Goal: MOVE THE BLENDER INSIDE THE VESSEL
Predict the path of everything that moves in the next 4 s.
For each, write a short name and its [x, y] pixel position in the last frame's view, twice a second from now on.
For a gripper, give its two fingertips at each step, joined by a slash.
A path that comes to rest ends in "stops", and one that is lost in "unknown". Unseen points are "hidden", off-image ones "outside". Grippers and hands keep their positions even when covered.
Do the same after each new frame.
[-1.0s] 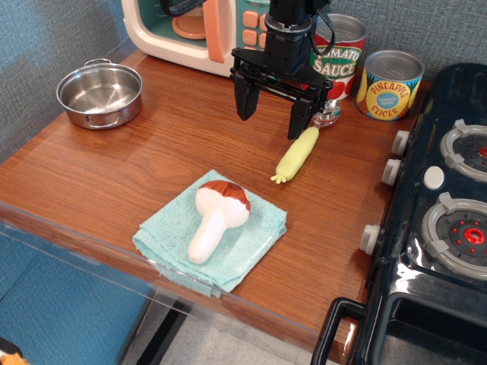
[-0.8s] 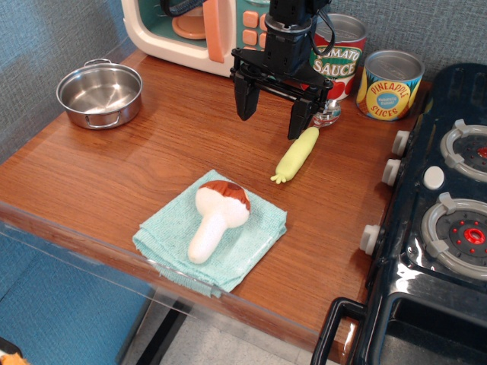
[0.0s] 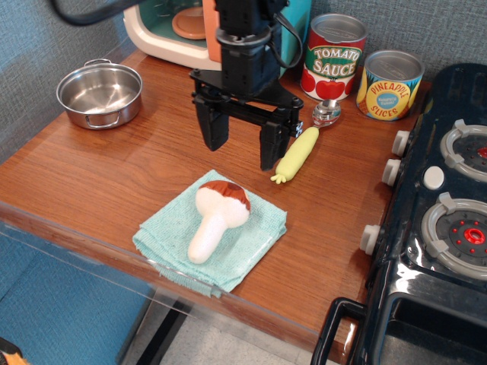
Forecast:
white and brown toy mushroom: [218, 217] [218, 218] [216, 218] [212, 166] [186, 87] [155, 69] [110, 52] [93, 64] [103, 84]
black robot gripper: [214, 150]/[267, 170] [200, 179]/[246, 202] [195, 202]/[233, 224] [193, 153]/[223, 165] [166, 81]/[196, 84] [137, 65]/[168, 65] [91, 49]/[123, 46] [64, 55]/[114, 51] [52, 52]/[108, 49]

